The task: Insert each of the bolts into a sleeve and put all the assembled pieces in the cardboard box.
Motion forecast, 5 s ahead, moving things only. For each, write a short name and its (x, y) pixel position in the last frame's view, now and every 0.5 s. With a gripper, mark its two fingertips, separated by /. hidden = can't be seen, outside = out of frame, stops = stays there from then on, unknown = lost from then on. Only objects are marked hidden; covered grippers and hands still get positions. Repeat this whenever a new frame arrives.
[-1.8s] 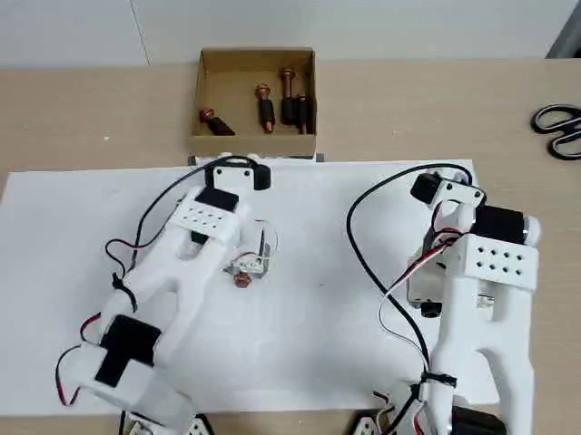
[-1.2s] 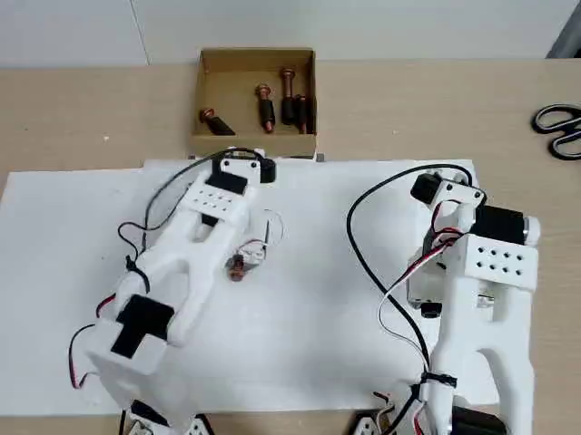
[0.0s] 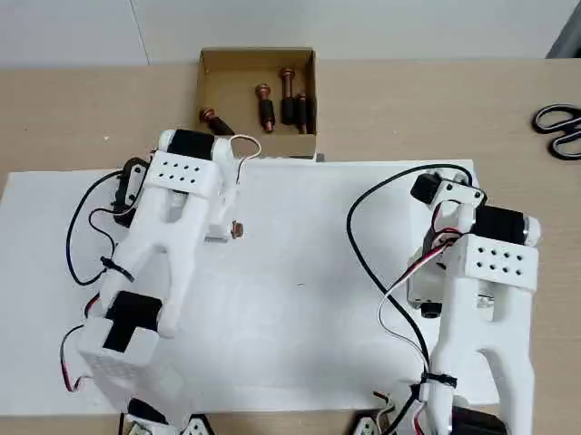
copper bolt: (212, 227) (210, 225) (194, 217) (185, 214) (179, 219) (173, 225) stops
left gripper: (219, 235)/(221, 222) (215, 234)/(220, 221) (200, 226)/(204, 214) (191, 221)/(194, 209) (184, 226)/(187, 214) (178, 230)/(180, 218) (157, 230)/(159, 216) (137, 217)/(149, 206) (125, 202)/(147, 200) (146, 201)/(159, 218) (164, 216)/(165, 234)

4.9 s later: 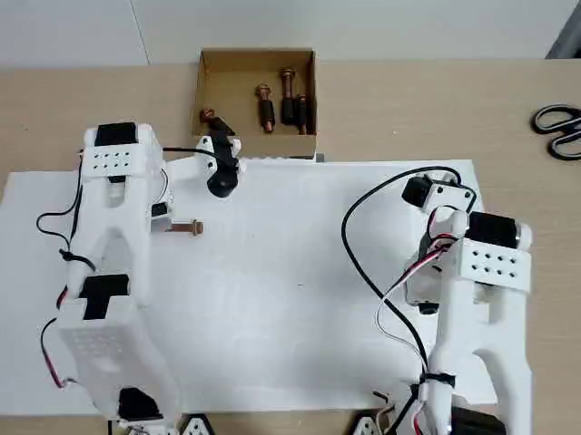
copper bolt: (171, 227) (174, 231) (178, 234) (179, 222) (179, 195) (173, 162) (172, 167) (206, 192) (238, 206) (257, 216) (271, 233)
black sleeve: (428, 300) (424, 299) (420, 298) (420, 294) (414, 283) (378, 257) (370, 245) (365, 250) (332, 259) (301, 277) (294, 281)
left gripper: (162, 215)/(163, 233) (172, 221)/(173, 237) (182, 227)/(182, 241) (186, 215)/(186, 229) (184, 189)/(186, 202) (172, 150)/(183, 159) (166, 145)/(182, 149) (193, 174)/(213, 173) (221, 191)/(242, 186) (241, 202)/(262, 197) (257, 219)/(278, 216)
right gripper: (419, 295)/(438, 297) (415, 294)/(434, 296) (411, 294)/(430, 296) (411, 289)/(430, 291) (404, 279)/(424, 280) (367, 258)/(388, 254) (356, 250)/(381, 244) (349, 253)/(376, 247) (318, 263)/(344, 255) (288, 282)/(313, 268) (281, 285)/(305, 268)

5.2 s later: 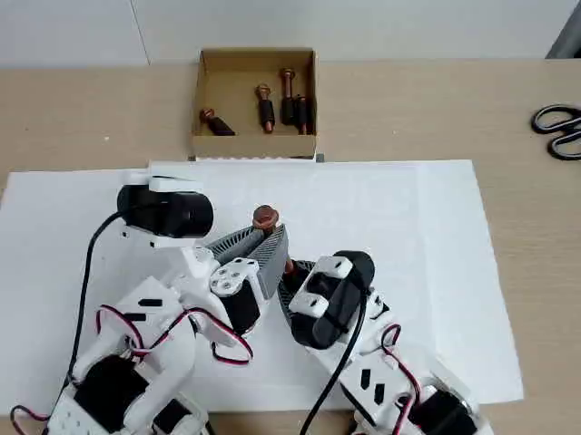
copper bolt: (276, 241) (283, 272) (290, 273) (294, 279) (306, 277) (322, 267) (339, 258) (377, 252) (388, 232) (378, 168) (342, 105)
black sleeve: (293, 281) (293, 284) (294, 283) (295, 283) (305, 278) (322, 268) (339, 258) (377, 253) (388, 233) (378, 169) (341, 106)
left gripper: (263, 227)/(283, 226) (271, 257)/(294, 257) (275, 257)/(297, 261) (276, 262)/(303, 279) (254, 262)/(281, 282) (218, 258)/(240, 269) (182, 254)/(199, 256) (177, 267)/(190, 268) (175, 270)/(187, 271) stops
right gripper: (281, 285)/(304, 266) (281, 285)/(303, 264) (282, 284)/(305, 262) (282, 291)/(306, 262) (291, 287)/(317, 258) (308, 273)/(334, 251) (324, 258)/(351, 244) (360, 249)/(387, 244) (369, 229)/(397, 228) (360, 171)/(388, 170) (328, 111)/(351, 108)

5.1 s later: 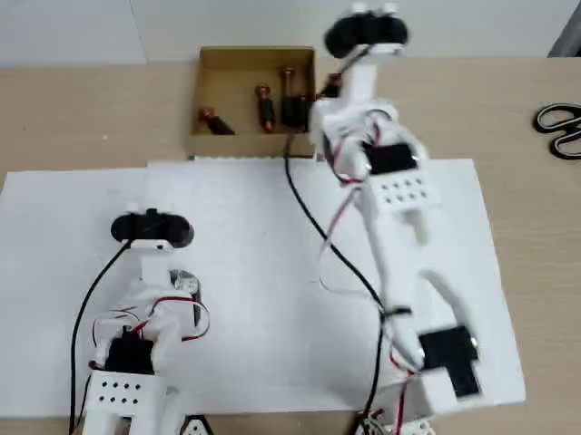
copper bolt: (333, 93) (291, 90) (288, 92) (281, 96) (274, 111) stops
black sleeve: (333, 94) (291, 91) (288, 93) (281, 99) (273, 121) stops
copper bolt with black sleeve: (266, 109) (266, 109) (266, 109) (265, 110) (230, 114) stops
right gripper: (321, 101)/(343, 97) (281, 98)/(301, 92) (276, 99)/(298, 93) (268, 101)/(296, 92) (268, 70)/(294, 64) (301, 64)/(329, 60) (331, 84)/(359, 82) (355, 143)/(381, 143) (379, 202)/(404, 204) (390, 254)/(411, 256) (386, 282)/(403, 283)

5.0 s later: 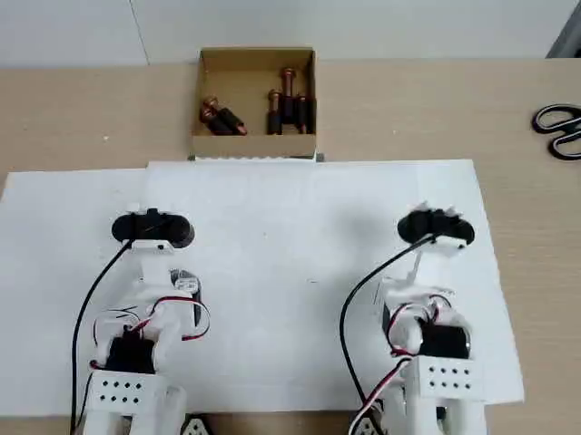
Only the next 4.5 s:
right gripper: (386, 282)/(403, 283) (387, 280)/(400, 280) (389, 270)/(402, 270) stops

